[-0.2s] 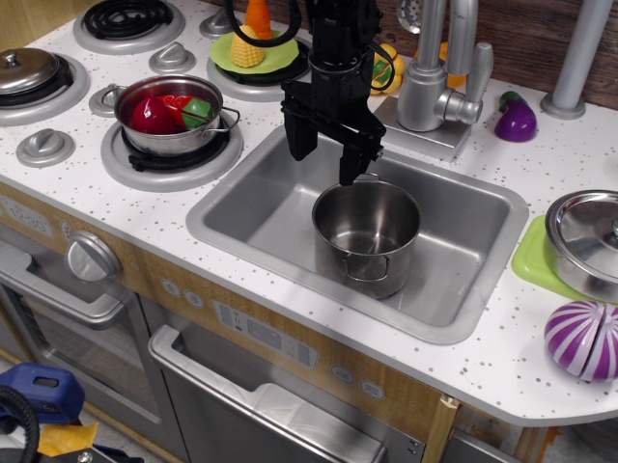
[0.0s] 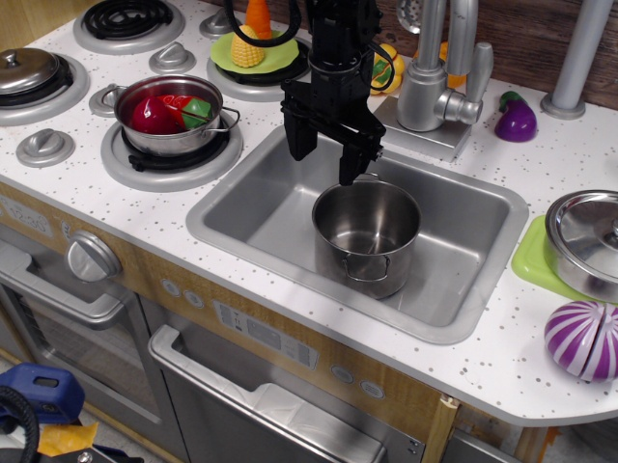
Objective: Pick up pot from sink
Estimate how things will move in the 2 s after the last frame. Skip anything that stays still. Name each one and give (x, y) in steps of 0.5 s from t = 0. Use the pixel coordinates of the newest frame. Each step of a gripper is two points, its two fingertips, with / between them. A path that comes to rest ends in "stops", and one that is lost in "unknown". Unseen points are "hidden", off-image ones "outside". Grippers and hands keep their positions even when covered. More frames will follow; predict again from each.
tall steel pot: (366, 237) (365, 237) (358, 232) (361, 208) (362, 194)
black robot gripper: (299, 157)/(348, 182) (297, 192)/(336, 210) (302, 215)/(321, 223) (305, 190)/(321, 196) (306, 175)/(322, 179)

